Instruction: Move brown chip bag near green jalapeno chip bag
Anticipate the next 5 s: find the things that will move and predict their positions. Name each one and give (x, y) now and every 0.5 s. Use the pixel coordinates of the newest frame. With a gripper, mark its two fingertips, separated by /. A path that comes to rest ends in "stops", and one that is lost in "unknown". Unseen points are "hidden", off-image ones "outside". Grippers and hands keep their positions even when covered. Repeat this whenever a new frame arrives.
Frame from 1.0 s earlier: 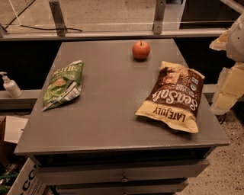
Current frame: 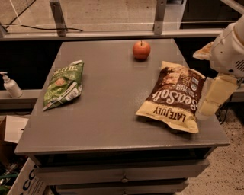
brown chip bag: (175, 97) (175, 97) (175, 97) (174, 96) (174, 94) (173, 90) (175, 85) (168, 79) (159, 75) (148, 73) (127, 71)
robot gripper: (194, 56)/(199, 117) (182, 62)/(190, 117) (178, 66)/(187, 117) (176, 71)/(184, 115) (175, 76)/(181, 111) (176, 79)/(179, 103) (181, 73)/(180, 92) (177, 64)/(174, 85) (169, 60)/(166, 82) (159, 57)/(156, 79) (140, 56)/(136, 78)

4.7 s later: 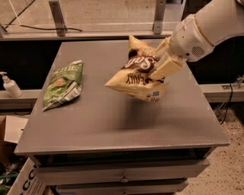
brown chip bag: (141, 70) (120, 71) (108, 74) (99, 79) (90, 83) (88, 85) (87, 86) (89, 89) (91, 91) stops
green jalapeno chip bag: (64, 85) (64, 85) (64, 85) (64, 85) (64, 85) (61, 84) (58, 84) stops
robot gripper: (154, 55)/(149, 77) (134, 57)/(129, 78) (120, 60)/(115, 80) (109, 64)/(105, 84) (99, 69)/(95, 87) (96, 71)/(93, 90) (95, 73)/(93, 92) (99, 65)/(98, 98) (103, 58)/(103, 104) (118, 59)/(116, 106) (138, 69)/(135, 115)

